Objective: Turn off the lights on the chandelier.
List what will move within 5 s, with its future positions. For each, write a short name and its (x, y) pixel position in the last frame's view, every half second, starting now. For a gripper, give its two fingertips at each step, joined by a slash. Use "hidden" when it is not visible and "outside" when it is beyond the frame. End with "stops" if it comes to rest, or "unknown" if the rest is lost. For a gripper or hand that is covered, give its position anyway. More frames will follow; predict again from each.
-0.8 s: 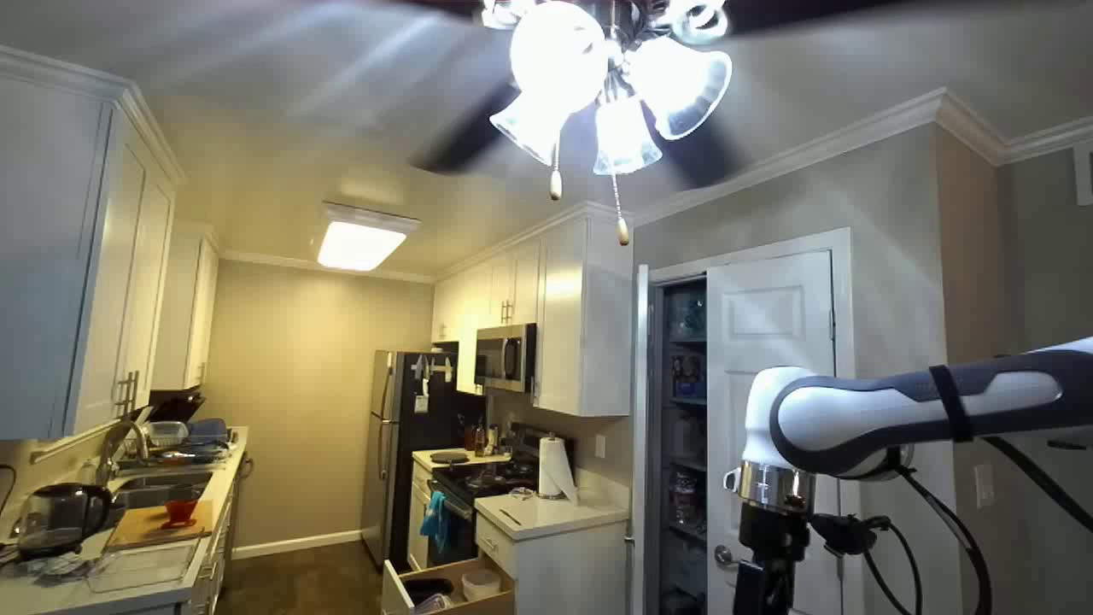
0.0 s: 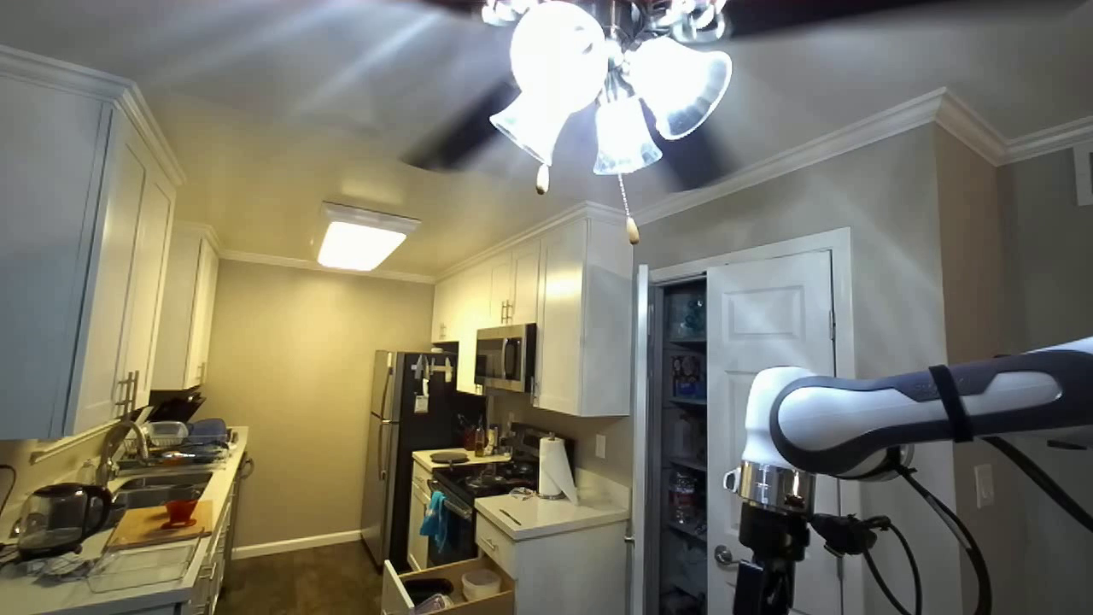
wooden pull-chain knob: (632, 229) (632, 230) (632, 231) (559, 210) (623, 231) (565, 213) (606, 230) hidden (582, 226) (593, 228) (594, 230)
gripper: outside (706, 571)/(691, 595) (608, 421)/(590, 443) (590, 390)/(568, 409) (570, 338)/(539, 344) (571, 283)/(535, 279) (601, 225)/(565, 215) (591, 215)/(552, 207) (576, 227)/(535, 220) (588, 222)/(547, 217) (585, 210)/(562, 206)

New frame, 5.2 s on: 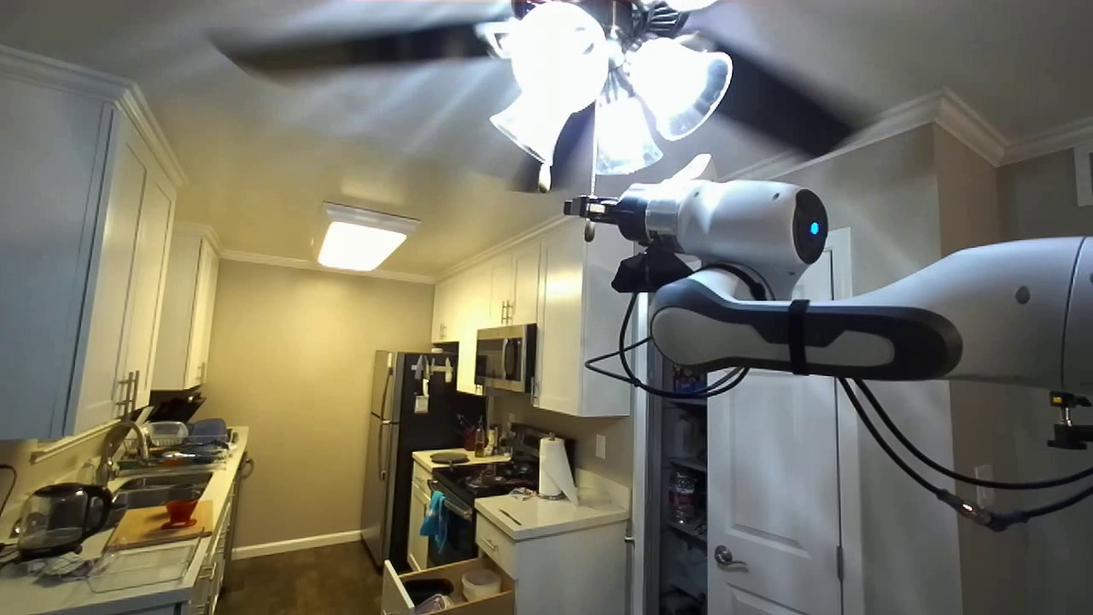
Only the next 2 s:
wooden pull-chain knob: (589, 229) (591, 229) (600, 237) (611, 238) (610, 231)
gripper: (581, 209)/(566, 207) (574, 208)/(572, 208) (585, 224)/(582, 224) (598, 230)/(591, 229) (606, 257)/(578, 256)

